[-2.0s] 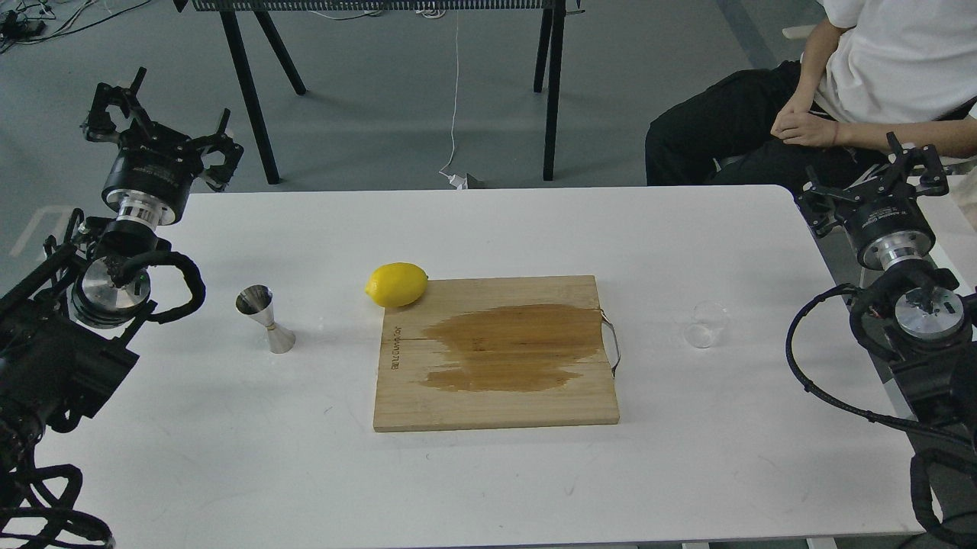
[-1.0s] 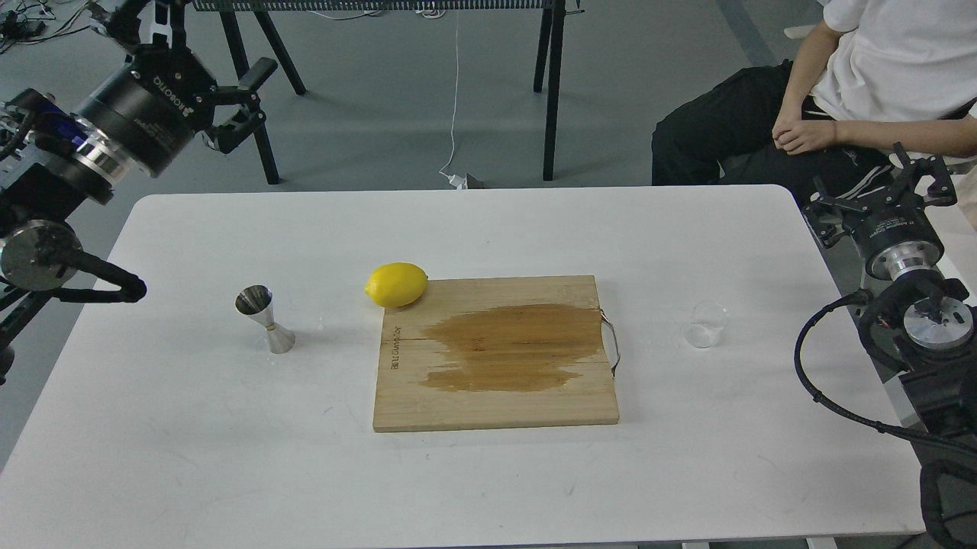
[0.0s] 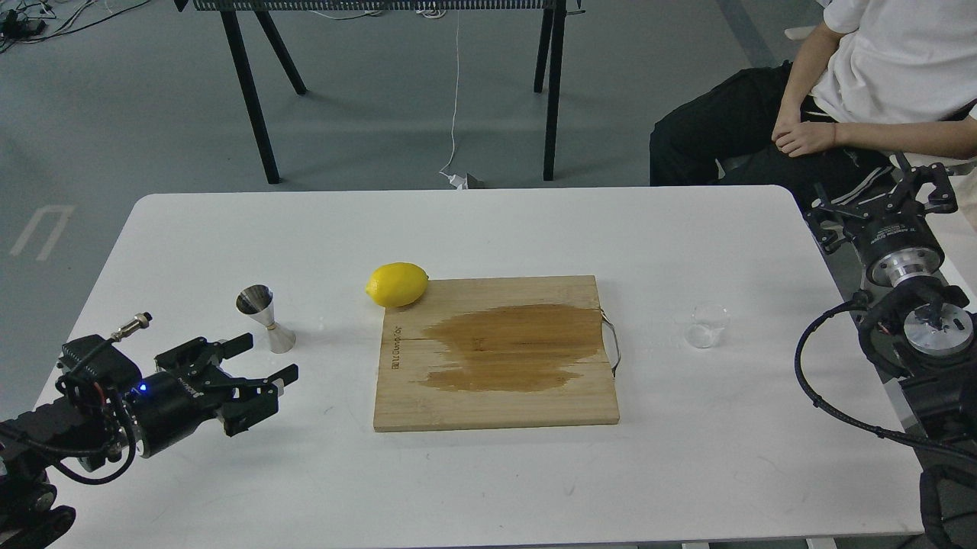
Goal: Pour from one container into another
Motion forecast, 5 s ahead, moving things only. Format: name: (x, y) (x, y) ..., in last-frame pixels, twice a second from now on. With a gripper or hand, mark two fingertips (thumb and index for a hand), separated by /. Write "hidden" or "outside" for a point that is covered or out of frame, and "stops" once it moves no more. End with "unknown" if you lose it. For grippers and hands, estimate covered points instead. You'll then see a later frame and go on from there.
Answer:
steel jigger: (266, 319) (266, 319) (266, 319) (287, 284) (315, 252) (464, 250) (497, 282) (502, 302) (501, 311) stops
robot's left gripper: (289, 377)/(248, 348) (293, 350)/(251, 334) (295, 328)/(271, 320) (285, 315)/(281, 314) (335, 248)/(332, 246) (492, 243)/(489, 241) (512, 295)/(509, 293) (522, 318)/(516, 313) (522, 318)/(506, 306) (540, 337)/(505, 308) (512, 344)/(475, 309)
robot's right gripper: (899, 154)/(824, 183) (900, 156)/(825, 184) (897, 160)/(823, 189) (898, 163)/(824, 192) (906, 163)/(832, 192) (927, 172)/(851, 201) (933, 171)/(857, 200) stops

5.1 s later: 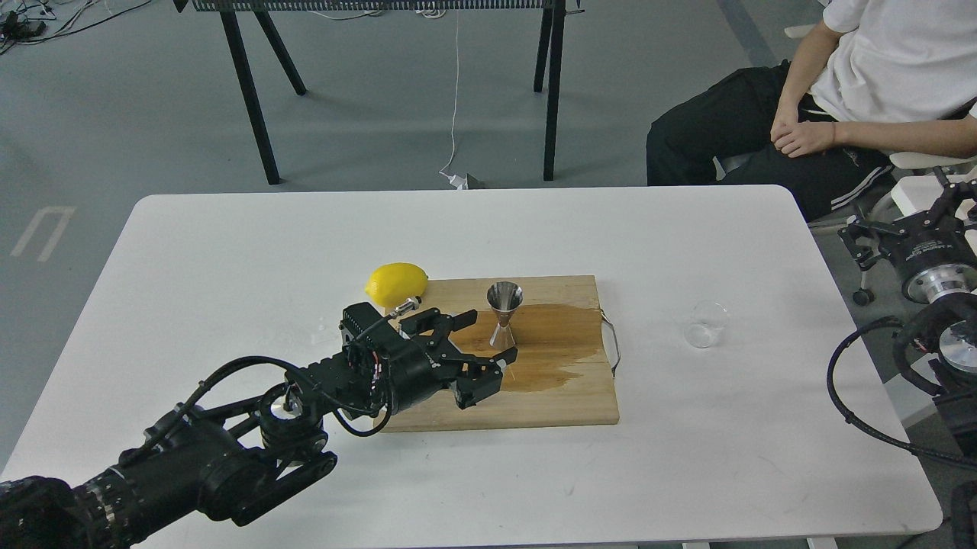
small clear glass cup: (707, 325) (707, 325) (707, 325) (707, 325) (707, 325) (707, 325) (695, 304) (669, 264) (581, 243) (528, 244) (508, 249)
robot's left gripper: (514, 357)/(477, 321) (426, 281)/(378, 259) (304, 139)/(317, 192) (130, 116)/(201, 157) (121, 115)/(194, 155) (118, 115)/(192, 155) (114, 114)/(189, 153) stops
robot's right gripper: (937, 170)/(860, 199) (973, 172)/(891, 199) (866, 258)/(796, 277) (795, 322)/(733, 335) (745, 333)/(689, 343) (737, 322)/(688, 329) (711, 312)/(685, 316) (673, 251)/(647, 262) (572, 214)/(553, 237) (532, 211)/(522, 238) (507, 213)/(503, 240)

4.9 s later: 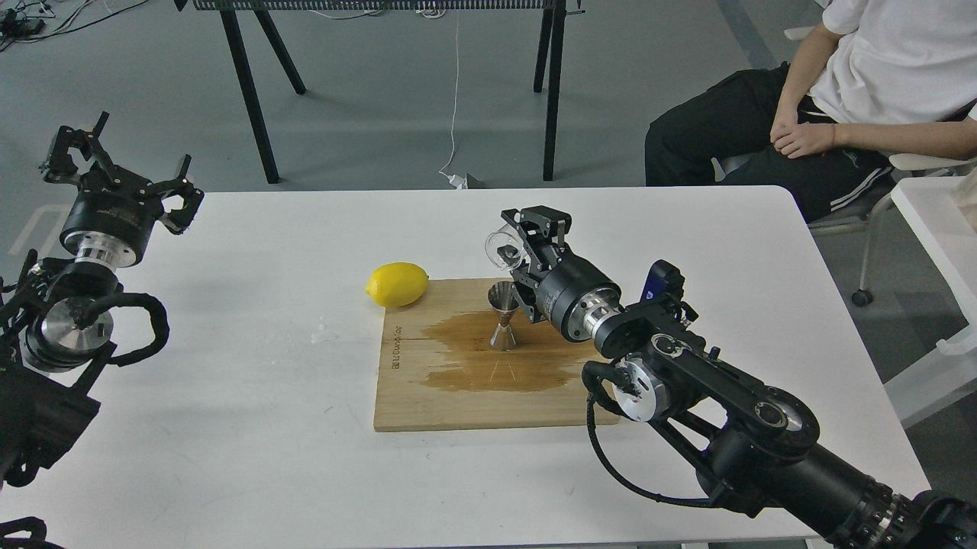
small clear glass cup: (508, 249) (508, 253) (513, 261) (509, 258) (504, 253) (539, 247) (578, 241) (650, 244) (708, 283) (704, 312) (702, 326)
human hand on the left: (791, 130)/(775, 140) (791, 130)/(775, 140) (791, 130)/(775, 140) (792, 130)/(777, 142) (794, 130)/(780, 143) (800, 128)/(786, 145) (806, 127)/(793, 147) stops
robot's right gripper: (507, 213)/(503, 241) (506, 218)/(507, 244) (510, 226)/(517, 248) (504, 233)/(515, 250) (487, 235)/(502, 249) (484, 225)/(501, 236) (539, 222)/(547, 242) (659, 224)/(643, 247) (717, 274)/(694, 286) (705, 304)/(682, 312) (708, 317)/(677, 326)

